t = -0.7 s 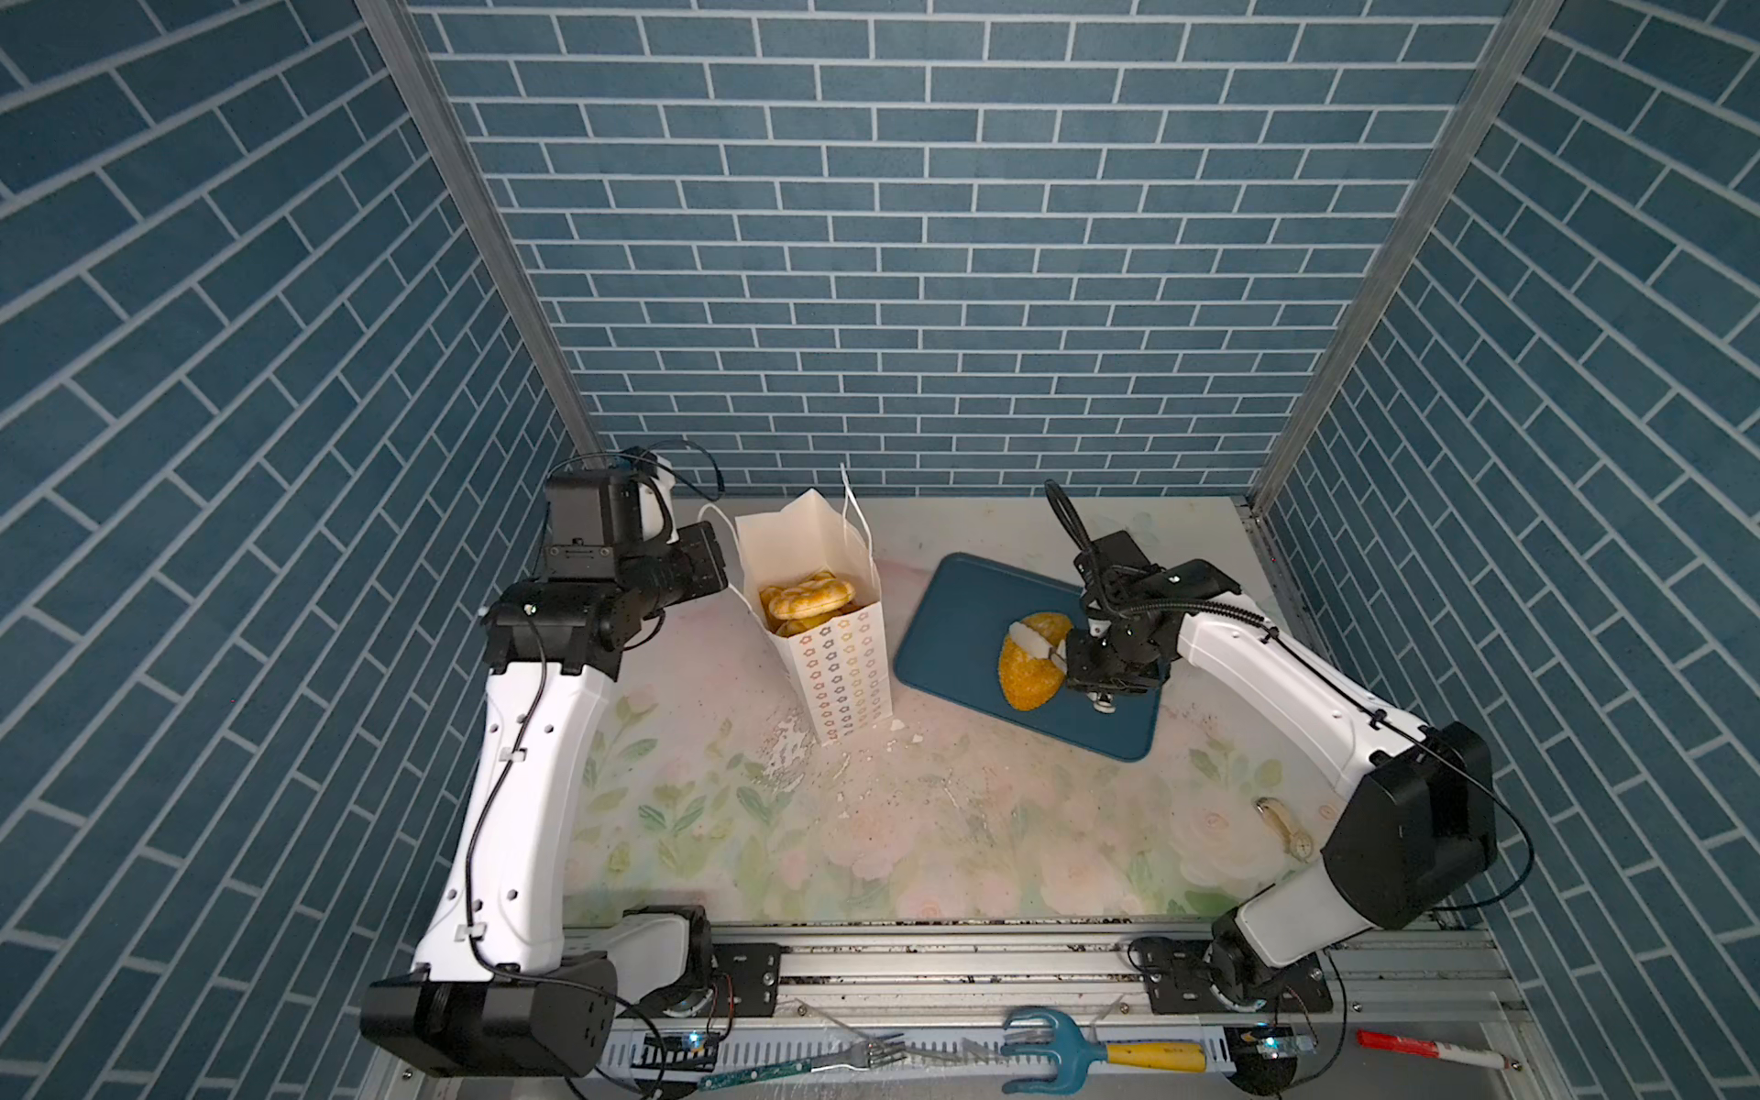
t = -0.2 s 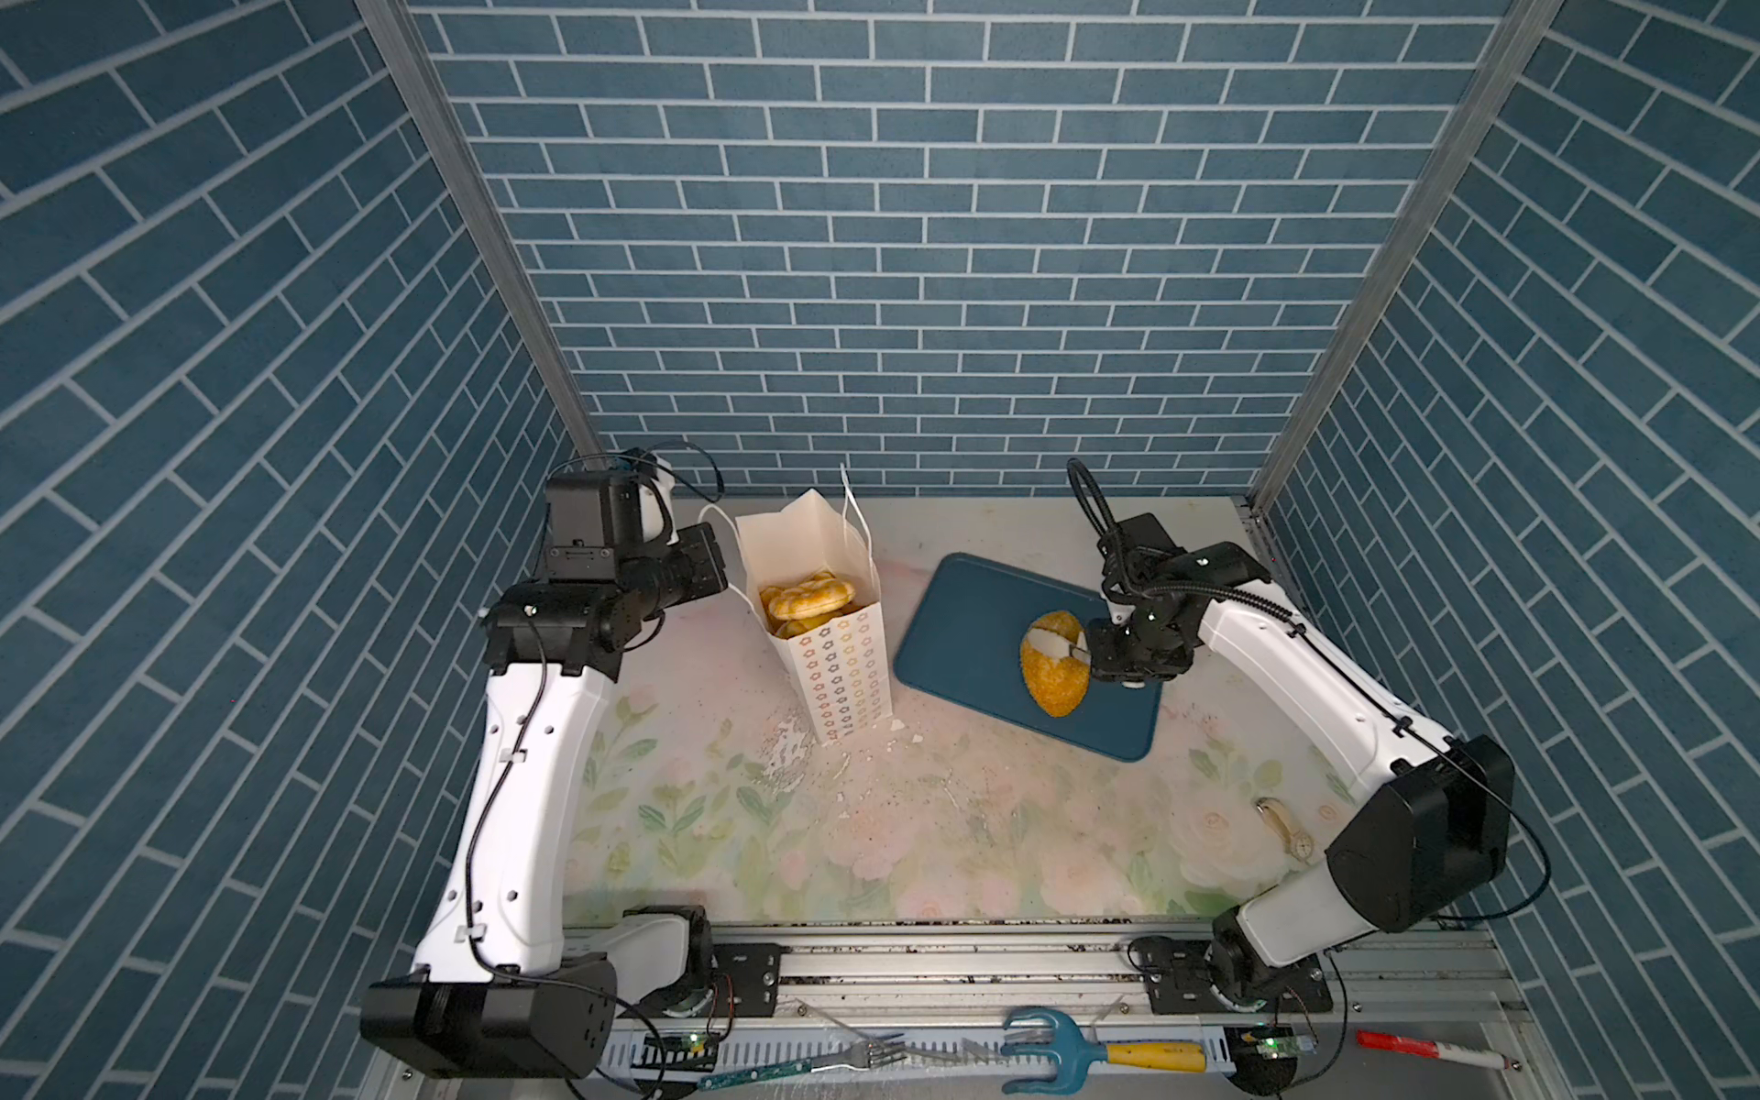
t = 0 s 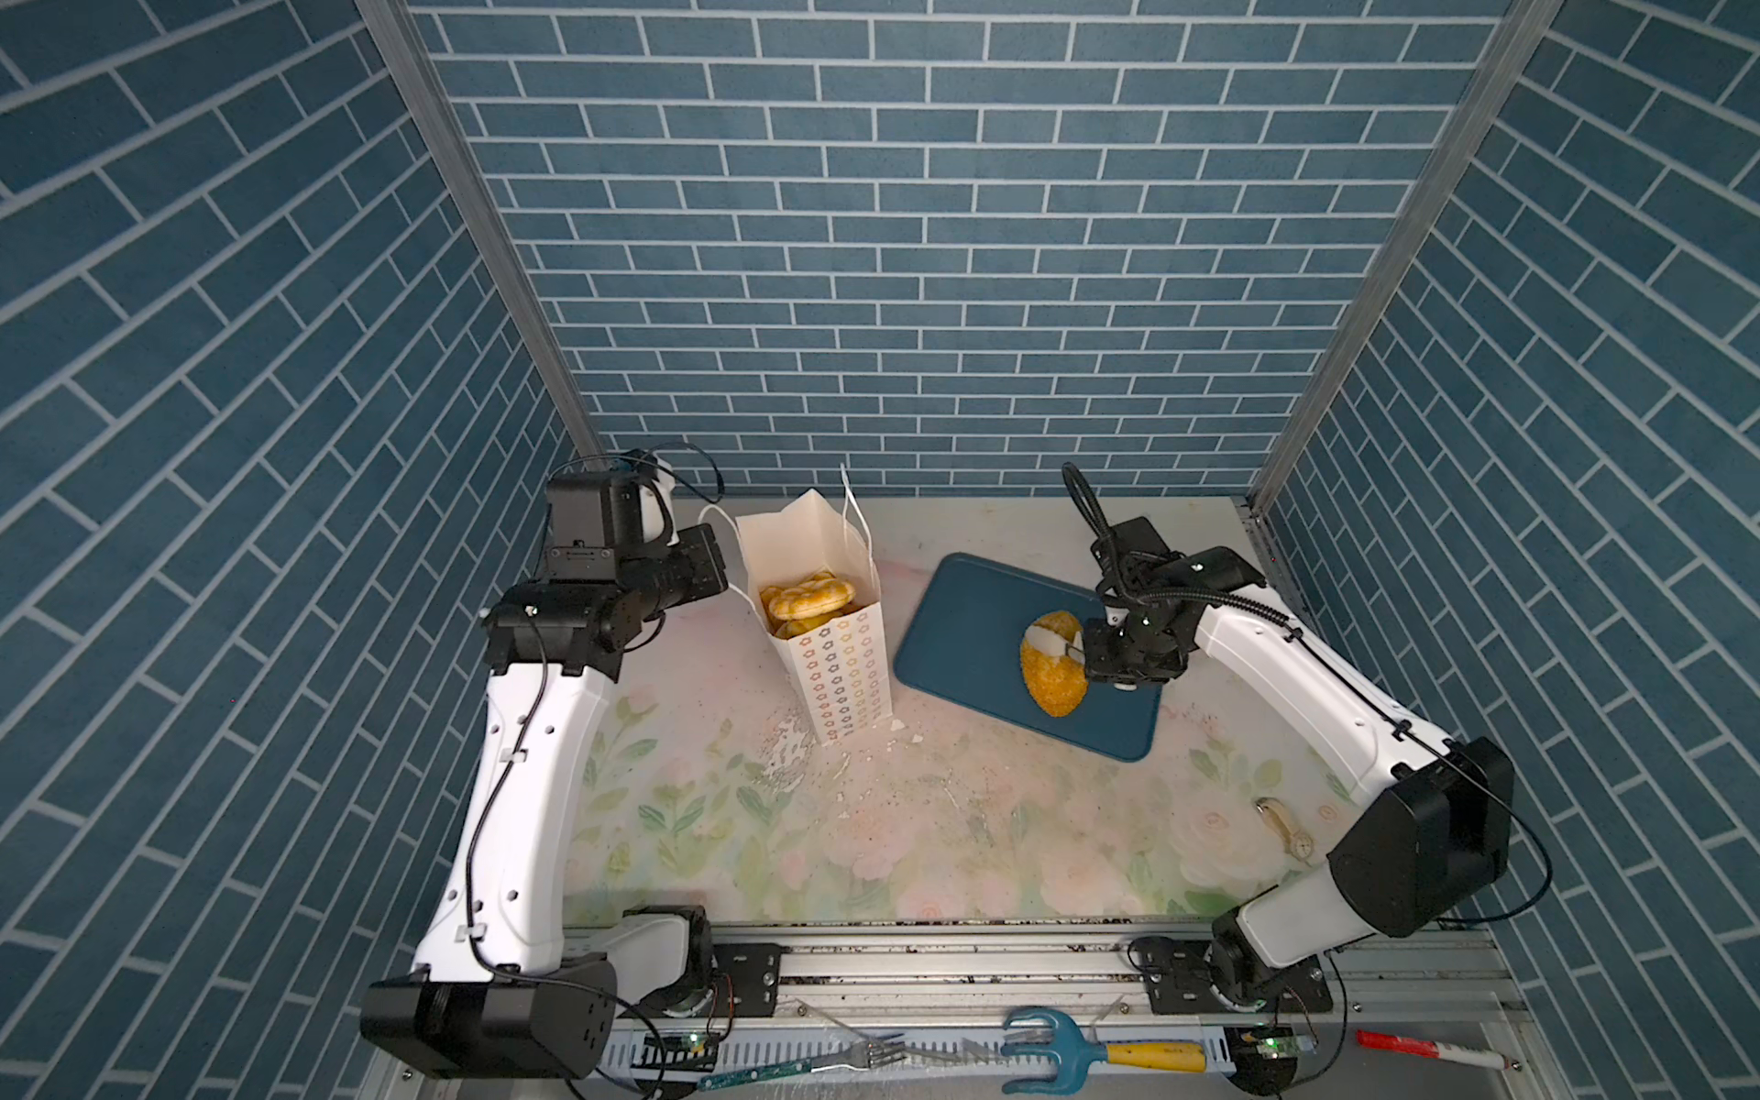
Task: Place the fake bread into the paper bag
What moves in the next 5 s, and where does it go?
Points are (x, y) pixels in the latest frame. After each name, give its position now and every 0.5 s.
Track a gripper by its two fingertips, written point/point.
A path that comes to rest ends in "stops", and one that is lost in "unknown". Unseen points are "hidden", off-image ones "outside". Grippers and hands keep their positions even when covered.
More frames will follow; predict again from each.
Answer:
golden oval fake bread: (1053, 663) (1057, 659) (1061, 655) (948, 511) (847, 488) (809, 534) (807, 556) stops
metal tongs with white tips: (1081, 657) (1078, 660) (1075, 663) (985, 545) (895, 528) (854, 568) (849, 578) (863, 568) (871, 517) (1031, 468) (1217, 562)
robot's left gripper: (717, 552)/(719, 552) (717, 552)/(719, 552) (717, 552)/(719, 552) (716, 554)/(718, 553) (715, 553)/(715, 553) (715, 555)/(715, 555) (716, 555)/(716, 555) (716, 554)/(716, 554) (716, 554)/(717, 554) (693, 548)/(731, 537) (575, 554)/(640, 527)
robot's right gripper: (1088, 674)/(1120, 676) (1072, 691)/(1107, 690) (1081, 680)/(1107, 678) (1060, 540)/(1087, 534) (914, 575)/(936, 557) (890, 581)/(911, 562) (887, 599)/(916, 570) (899, 584)/(916, 567) (894, 568)/(908, 553) (1058, 505)/(1078, 493) (1194, 596)/(1214, 596)

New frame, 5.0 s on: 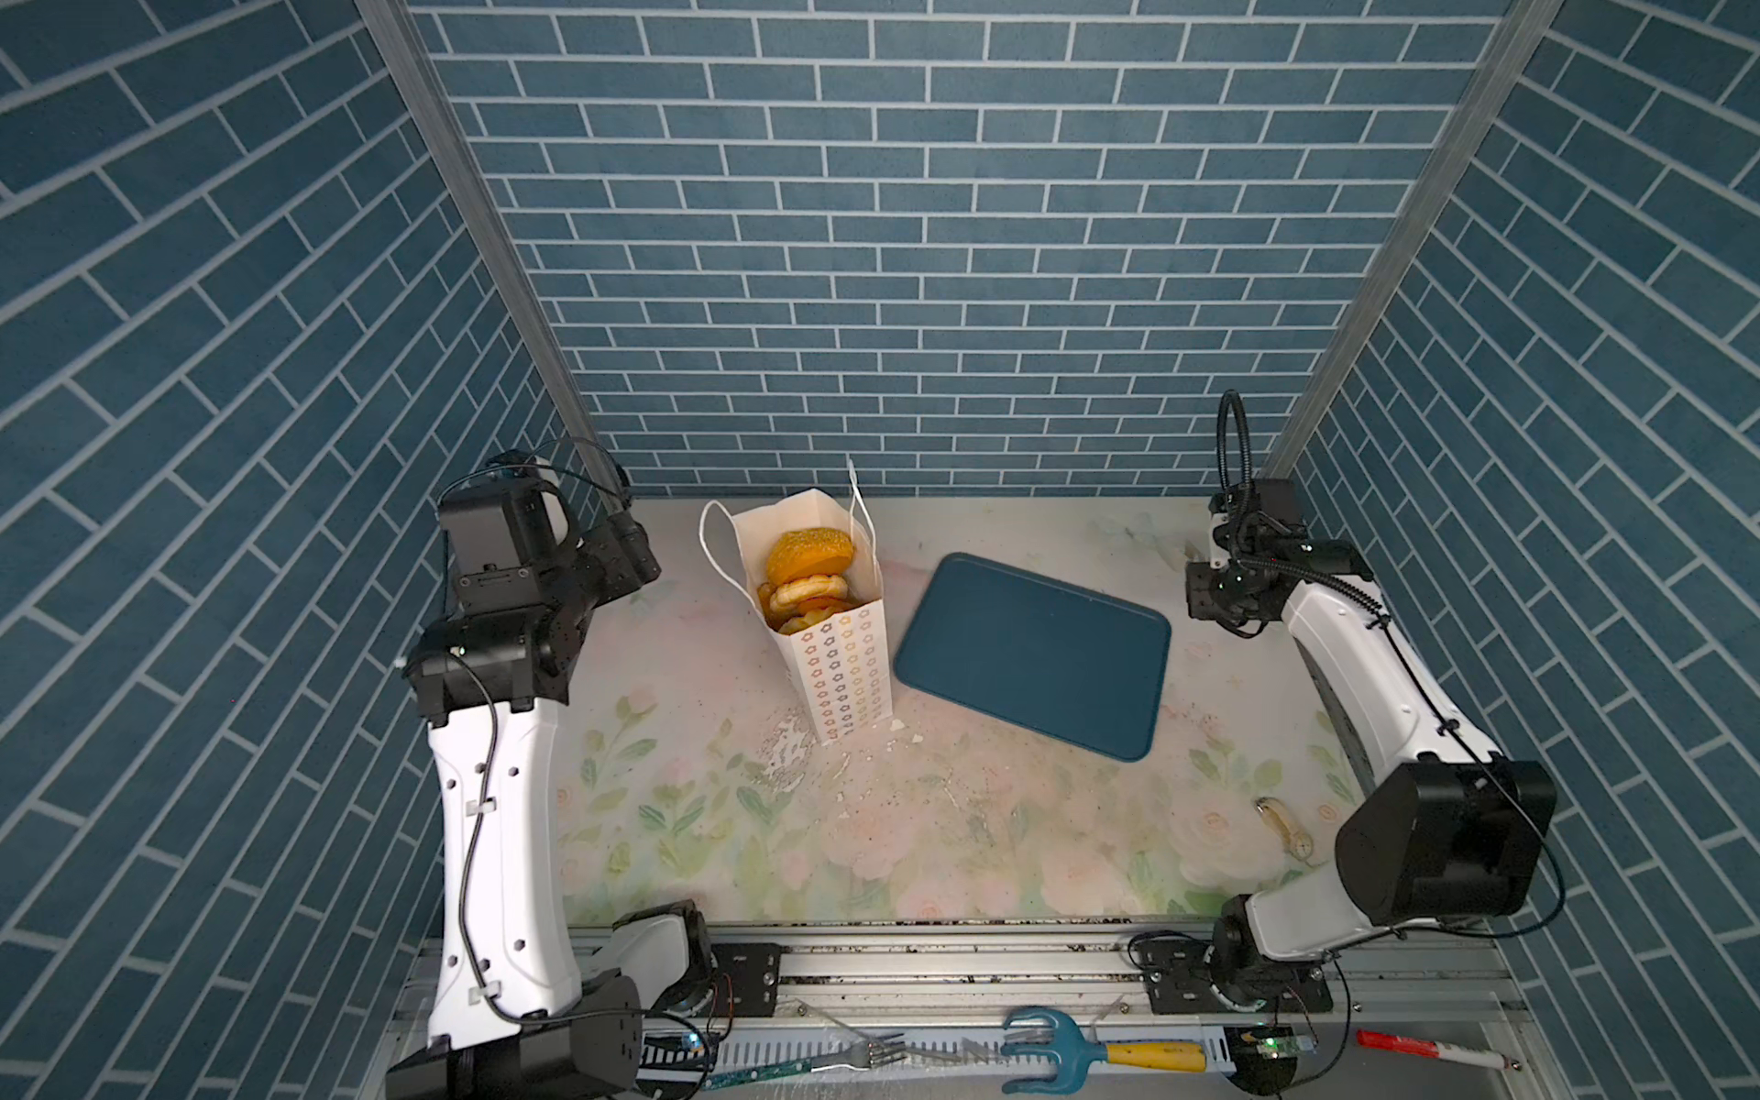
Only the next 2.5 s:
metal tongs with white tips: (1229, 569) (1216, 613) (1204, 643) stops
robot's left gripper: (575, 559)/(640, 532) (587, 589)/(647, 562) (599, 621)/(658, 592) (626, 719)/(693, 697) (670, 664)/(735, 656) (670, 655)/(737, 647)
robot's right gripper: (1198, 598)/(1219, 598) (1212, 639)/(1236, 641) (1195, 652)/(1261, 659) (1188, 687)/(1257, 703) (1175, 644)/(1241, 656) (1164, 655)/(1228, 662)

